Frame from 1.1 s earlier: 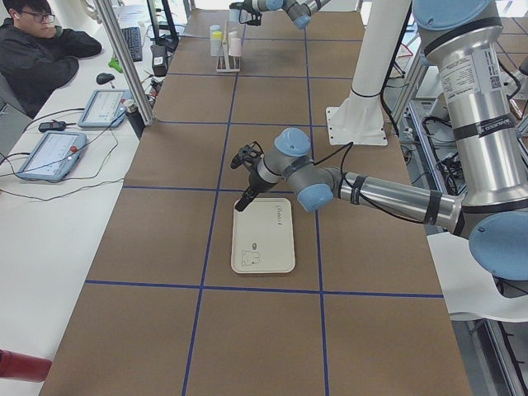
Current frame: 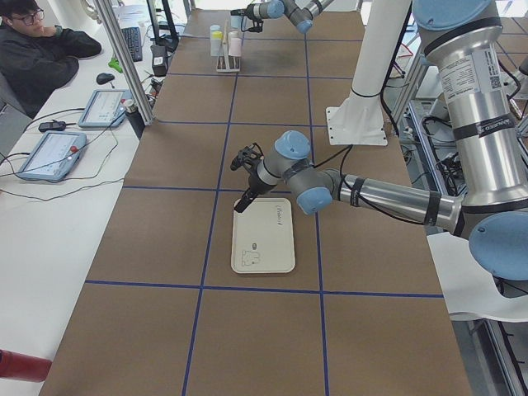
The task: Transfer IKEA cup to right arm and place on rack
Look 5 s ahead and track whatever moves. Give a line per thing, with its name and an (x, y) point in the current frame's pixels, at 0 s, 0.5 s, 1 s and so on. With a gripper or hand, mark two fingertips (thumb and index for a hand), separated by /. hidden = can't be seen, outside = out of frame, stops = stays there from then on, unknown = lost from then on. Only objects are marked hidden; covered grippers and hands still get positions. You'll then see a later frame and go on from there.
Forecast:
light blue cup: (235, 20) (235, 22) (235, 24) (235, 26) (235, 28) (235, 30) stops
robot's right gripper: (241, 13)/(232, 13) (240, 14)/(232, 14) (240, 15)/(232, 16) (238, 17)/(230, 18) (238, 17)/(230, 18) (238, 20)/(230, 21) (240, 21)/(229, 22) (238, 17)/(226, 17) outside outside (258, 5)/outside

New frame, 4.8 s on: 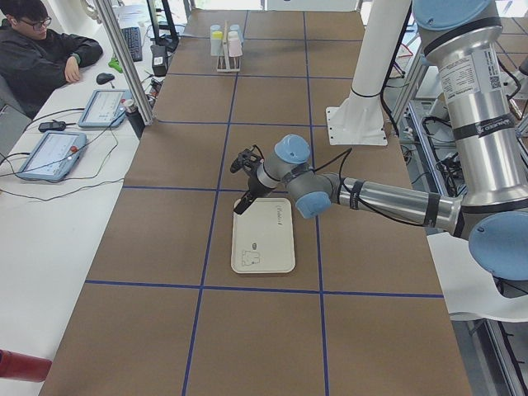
hand on the right: outside outside (46, 22)/(42, 17) (45, 14)/(40, 8) (47, 11)/(41, 3) (50, 10)/(44, 2) stops
robot's left gripper: (237, 211)/(251, 194) (246, 216)/(260, 197) (248, 252)/(255, 227) (256, 287)/(259, 257) (275, 304)/(273, 273) (259, 288)/(260, 258) (248, 278)/(252, 249) (249, 281)/(255, 252) stops
robot's right gripper: outside (267, 7)/outside (276, 3)/outside (277, 3)/outside (278, 3)/outside (279, 4)/outside (280, 4)/outside stops

